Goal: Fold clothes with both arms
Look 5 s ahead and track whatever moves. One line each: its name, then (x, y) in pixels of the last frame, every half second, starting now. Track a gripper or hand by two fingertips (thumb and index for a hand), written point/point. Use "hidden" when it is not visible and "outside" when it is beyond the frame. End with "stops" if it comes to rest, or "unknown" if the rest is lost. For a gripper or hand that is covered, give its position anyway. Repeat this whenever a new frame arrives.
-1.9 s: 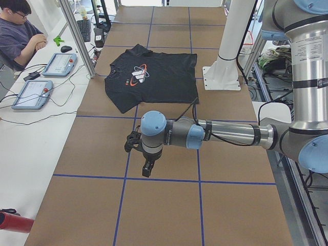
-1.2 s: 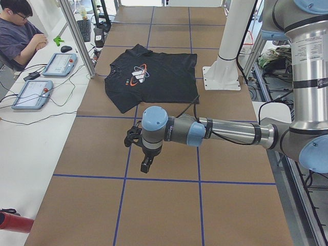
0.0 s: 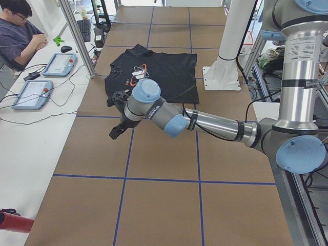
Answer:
robot's left gripper: (115, 138)/(129, 127) (114, 119)/(127, 107) (113, 112)/(121, 100) (109, 114)/(113, 102) (112, 114)/(115, 103) (115, 113)/(119, 103) (115, 114)/(120, 106) (118, 114)/(122, 106) (120, 116)/(123, 109) stops
robot's right gripper: (155, 4)/outside (151, 9)/(149, 5) (147, 17)/(146, 13) (144, 23)/(144, 18) stops

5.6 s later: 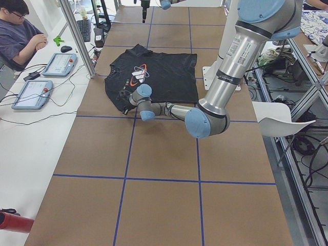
hand on the right: (40, 44)/(37, 50) (35, 36)/(32, 37) (30, 27)/(27, 25) (25, 19)/(23, 12) (26, 16)/(24, 11) (28, 14)/(25, 10) (29, 14)/(27, 9) (31, 14)/(28, 8) (32, 13)/(29, 7) (33, 13)/(31, 7) (35, 12)/(32, 6)
robot's left gripper: (123, 112)/(124, 110) (123, 108)/(123, 108) (124, 94)/(124, 94) (129, 82)/(129, 82) (133, 80)/(133, 80) (133, 78)/(133, 71) (134, 76)/(135, 65) stops
robot's right gripper: (144, 24)/(144, 19) (144, 24)/(144, 19) (144, 24)/(144, 19) (144, 24)/(144, 19) (144, 24)/(143, 19) (141, 27)/(141, 22) (136, 39)/(136, 35) (136, 45)/(136, 41) (137, 47)/(137, 44) stops

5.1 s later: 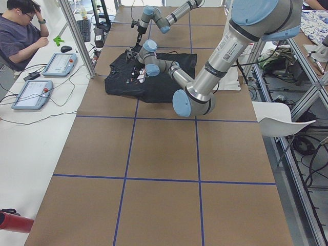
robot's left gripper: (134, 77)/(135, 67) (131, 80)/(133, 70) (129, 84)/(132, 74) (129, 85)/(132, 75) (129, 85)/(132, 75) (129, 84)/(132, 75) (134, 86)/(137, 75) (149, 91)/(150, 79) (173, 95)/(173, 83) (191, 98)/(189, 87) (195, 102)/(193, 92)
robot's right gripper: (137, 46)/(137, 46) (133, 45)/(133, 45) (132, 44)/(132, 44) (131, 53)/(131, 53) (128, 58)/(128, 58) (128, 59)/(130, 56) (137, 52)/(139, 47) (155, 43)/(156, 38) (169, 45)/(170, 40) (178, 45)/(179, 40) (178, 45)/(179, 40)

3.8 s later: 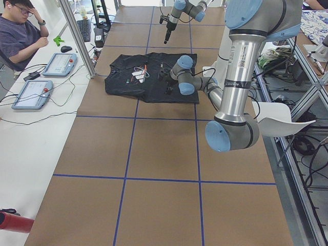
robot's left gripper: (165, 93)/(166, 82) (186, 97)/(185, 86) (194, 101)/(193, 91) (195, 104)/(193, 95) (195, 103)/(194, 96) (197, 103)/(196, 97) (197, 102)/(197, 100) (197, 102)/(197, 102) (197, 100)/(197, 99) stops
robot's right gripper: (165, 44)/(166, 39) (176, 45)/(177, 40) (178, 45)/(179, 40) (178, 45)/(179, 40) (178, 45)/(179, 40) (179, 45)/(179, 40) (179, 45)/(180, 40) (180, 46)/(181, 41) (185, 50)/(186, 45) (191, 55)/(191, 50) (193, 57)/(193, 53)

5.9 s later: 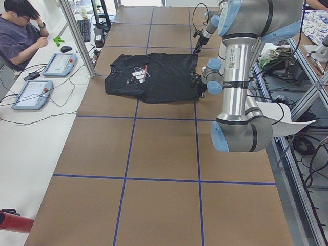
hand on the right: (32, 17)/(29, 13) (32, 17)/(29, 13) (32, 17)/(29, 13) (32, 17)/(29, 13) (32, 17)/(29, 13) (32, 17)/(29, 13) (32, 18)/(29, 13) (31, 19)/(30, 14) (35, 29)/(35, 27) (39, 39)/(40, 42) (41, 45)/(44, 51)
robot's left gripper: (197, 97)/(197, 97) (197, 97)/(197, 96) (198, 94)/(198, 94) (198, 85)/(198, 85) stops
robot's right gripper: (194, 56)/(194, 54) (194, 55)/(194, 55) (193, 54)/(193, 54) (191, 48)/(191, 48) (191, 55)/(191, 55) (191, 57)/(192, 55) (192, 57)/(193, 51) (194, 58)/(194, 52) stops

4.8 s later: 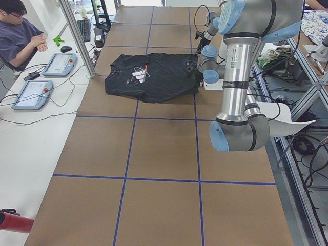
black printed T-shirt: (153, 76) (156, 74) (160, 73) (162, 72) (158, 73) (155, 74) (151, 74) (148, 74) (145, 73) (143, 71) (142, 73)
robot's left gripper: (196, 87)/(196, 87) (196, 86)/(196, 86) (198, 81)/(198, 81) (204, 73)/(204, 73) (194, 74)/(194, 74) (168, 75)/(168, 75) (148, 73)/(148, 73) (135, 73)/(135, 73) (127, 77)/(127, 77) (118, 81)/(118, 81) (115, 86)/(115, 86)
robot's right gripper: (195, 56)/(195, 56) (195, 54)/(195, 54) (198, 43)/(198, 43) (205, 33)/(205, 33) (198, 29)/(198, 29) (187, 31)/(187, 31) (169, 33)/(169, 32) (153, 31)/(153, 31) (141, 35)/(141, 35) (131, 39)/(131, 39) (129, 43)/(129, 43)

